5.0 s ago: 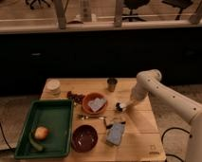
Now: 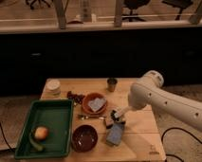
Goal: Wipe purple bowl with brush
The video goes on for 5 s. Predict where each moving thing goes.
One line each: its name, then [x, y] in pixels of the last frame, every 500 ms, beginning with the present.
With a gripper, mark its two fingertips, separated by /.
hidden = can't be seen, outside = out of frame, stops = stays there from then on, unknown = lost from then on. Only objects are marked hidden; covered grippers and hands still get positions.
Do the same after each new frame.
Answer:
white dish brush: [120, 113] [117, 115] [114, 117] [110, 118] [107, 120] [104, 122] [101, 124] [98, 126] [95, 127] [92, 129] [88, 131]
robot's right gripper: [133, 109]/[132, 107] [129, 111]/[128, 110] [123, 115]/[122, 114] [117, 119]/[116, 118] [110, 122]/[109, 121] [105, 123]/[104, 122] [102, 124]/[101, 123] [100, 124]/[99, 123] [99, 123]/[98, 123] [98, 123]/[97, 122] [97, 123]/[96, 122]

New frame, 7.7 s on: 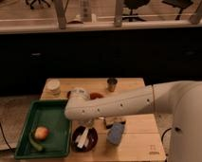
white dish brush: [83, 137] [83, 137] [82, 137] [82, 137] [90, 135] [87, 132] [83, 135] [91, 134] [84, 129] [82, 136] [83, 137]
robot's right gripper: [90, 128]/[88, 127] [95, 126]/[94, 125] [91, 121]/[90, 120] [88, 128]/[86, 128] [97, 126]/[96, 126] [92, 121]/[91, 121] [87, 127]/[86, 126] [97, 124]/[95, 124] [89, 119]/[87, 119] [86, 126]/[85, 126] [86, 128]/[85, 128]

